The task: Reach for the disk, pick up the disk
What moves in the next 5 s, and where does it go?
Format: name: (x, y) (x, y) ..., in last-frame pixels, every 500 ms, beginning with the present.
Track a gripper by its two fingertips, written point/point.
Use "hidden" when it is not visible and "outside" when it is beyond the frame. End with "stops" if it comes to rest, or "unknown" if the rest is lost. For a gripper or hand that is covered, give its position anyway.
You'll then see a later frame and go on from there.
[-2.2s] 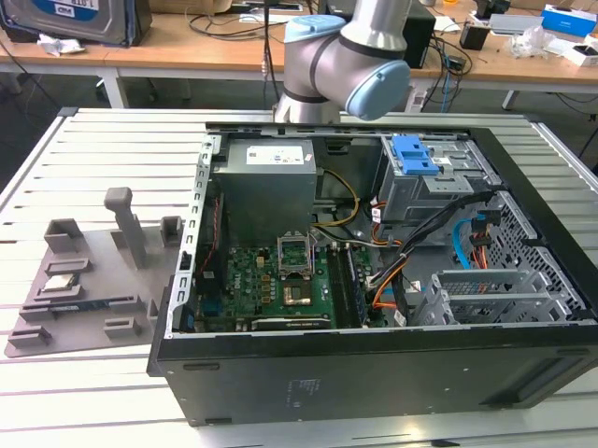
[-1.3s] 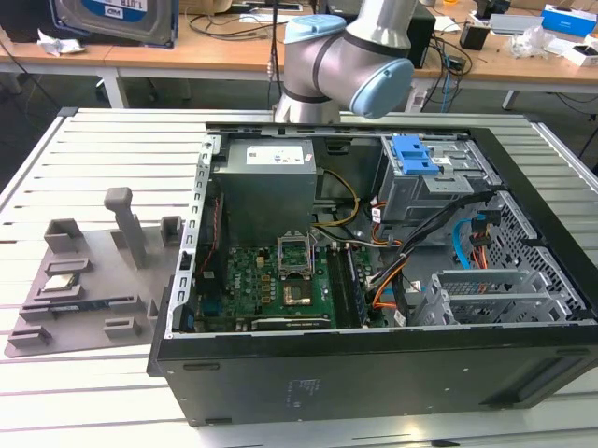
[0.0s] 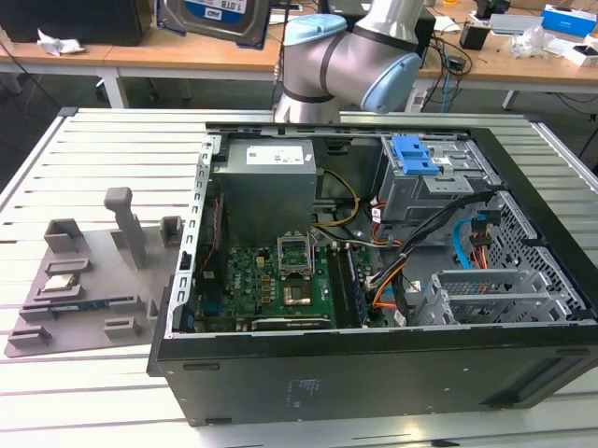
hard disk in blue caddy: (213, 13) (241, 13) (272, 13) (297, 13) (321, 13) (343, 13) (366, 13) (389, 13) (414, 13) (439, 13) (461, 13)

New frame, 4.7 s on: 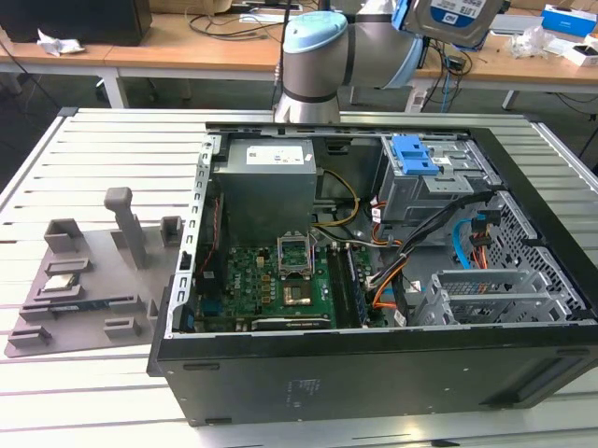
hard disk in blue caddy: (449, 13) (468, 13) (489, 13) (512, 13) (523, 13) (534, 14) (545, 14) (553, 15) (556, 17) (561, 19) (567, 22)

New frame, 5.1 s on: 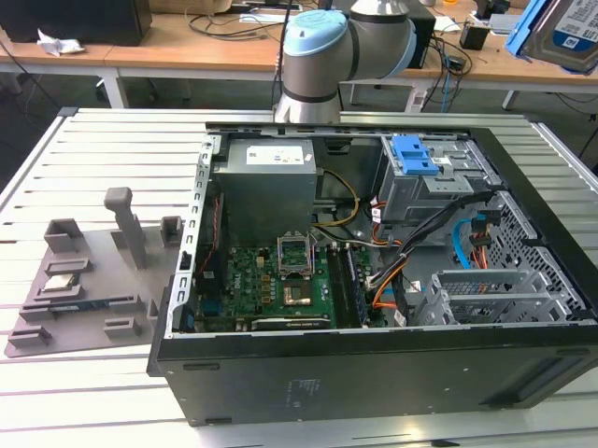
hard disk in blue caddy: (568, 22) (574, 26) (579, 30) (583, 35) (586, 40) (589, 47) (591, 55) (593, 67) (596, 84) (596, 102) (596, 118)

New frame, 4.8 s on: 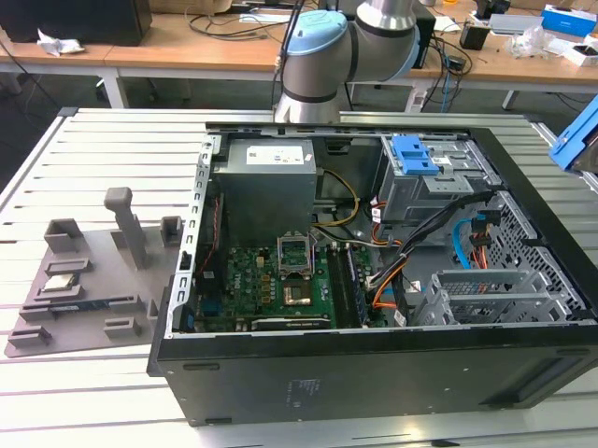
hard disk in blue caddy: (596, 112) (596, 126) (595, 140) (593, 154) (591, 165) (588, 176) (583, 187) (573, 197) (566, 203) (562, 198) (557, 192)

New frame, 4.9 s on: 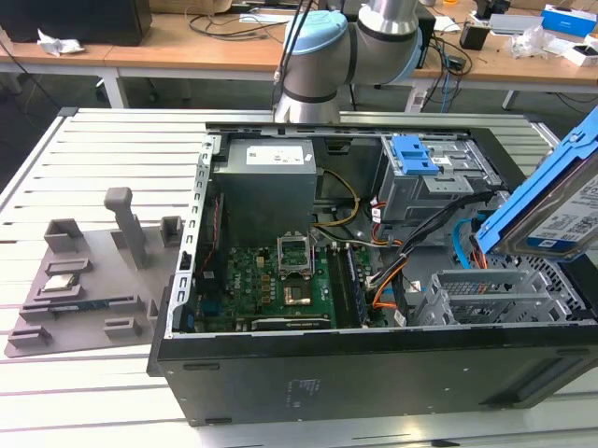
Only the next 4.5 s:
hard disk in blue caddy: (558, 192) (553, 189) (548, 189) (543, 191) (538, 194) (533, 196) (530, 205) (531, 215) stops
gripper: outside outside (595, 181)/(580, 160) (589, 185)/(573, 164) (583, 189)/(567, 168) (577, 193)/(561, 172) (573, 203)/(557, 181) (574, 214)/(559, 192) stops

